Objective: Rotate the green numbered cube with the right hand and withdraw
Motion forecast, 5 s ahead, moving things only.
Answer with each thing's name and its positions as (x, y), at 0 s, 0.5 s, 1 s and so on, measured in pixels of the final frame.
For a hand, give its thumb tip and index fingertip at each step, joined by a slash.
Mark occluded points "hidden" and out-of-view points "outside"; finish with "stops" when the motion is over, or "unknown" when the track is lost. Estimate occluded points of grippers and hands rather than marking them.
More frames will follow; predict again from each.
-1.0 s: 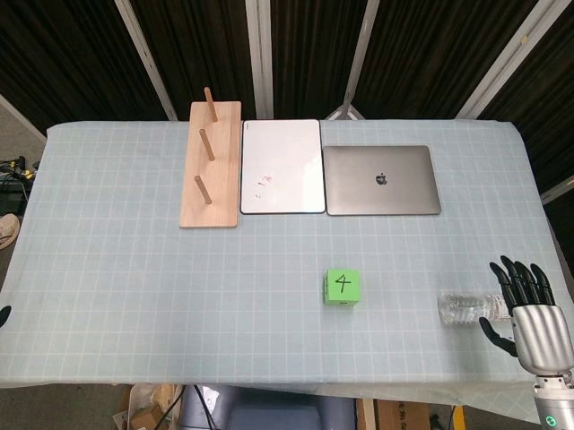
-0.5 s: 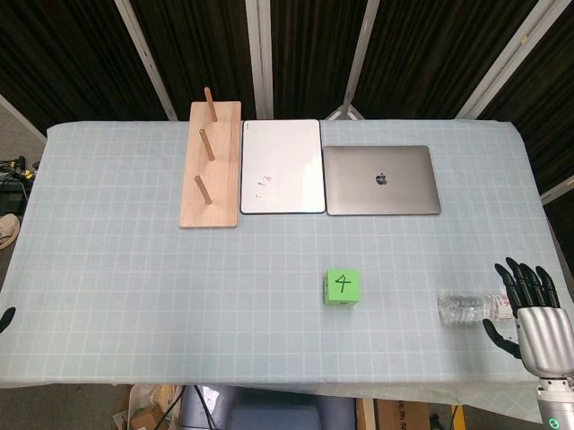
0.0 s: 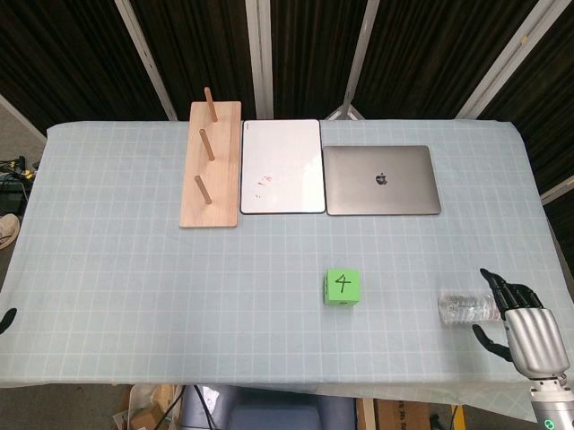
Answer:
green numbered cube: (342, 287) (342, 287) (342, 287) (340, 286) (333, 284) (332, 280) (326, 282) (321, 284) stops
right robot hand: (474, 326)/(482, 270) (449, 303)/(430, 277) (413, 298)/(397, 278) (381, 294)/(366, 276) (364, 291)/(350, 274) (353, 282)/(341, 263) (335, 281)/(322, 263) (313, 283)/(300, 266) (311, 276)/(298, 257) (317, 268)/(306, 249) (333, 267)/(323, 249)
left robot hand: (14, 309)/(2, 254) (11, 306)/(0, 252) (7, 304)/(0, 250) (6, 304)/(0, 249) (6, 303)/(0, 248) (7, 302)/(0, 247) (8, 302)/(0, 247) (6, 301)/(0, 246) stops

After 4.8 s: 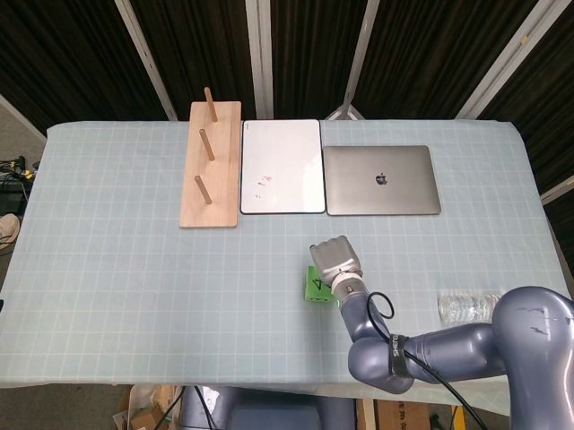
green numbered cube: (321, 284) (321, 284) (321, 284) (321, 284) (320, 283) (316, 281) (309, 280) (300, 282) (290, 289) stops
right robot hand: (323, 267)/(312, 249) (348, 268)/(338, 249) (358, 282)/(346, 264) (358, 290)/(347, 273) (352, 290)/(340, 274) (344, 287)/(332, 270) (333, 282)/(321, 265) (319, 280)/(307, 263) (303, 284)/(291, 267) (305, 259)/(294, 233) (366, 230)/(363, 187)

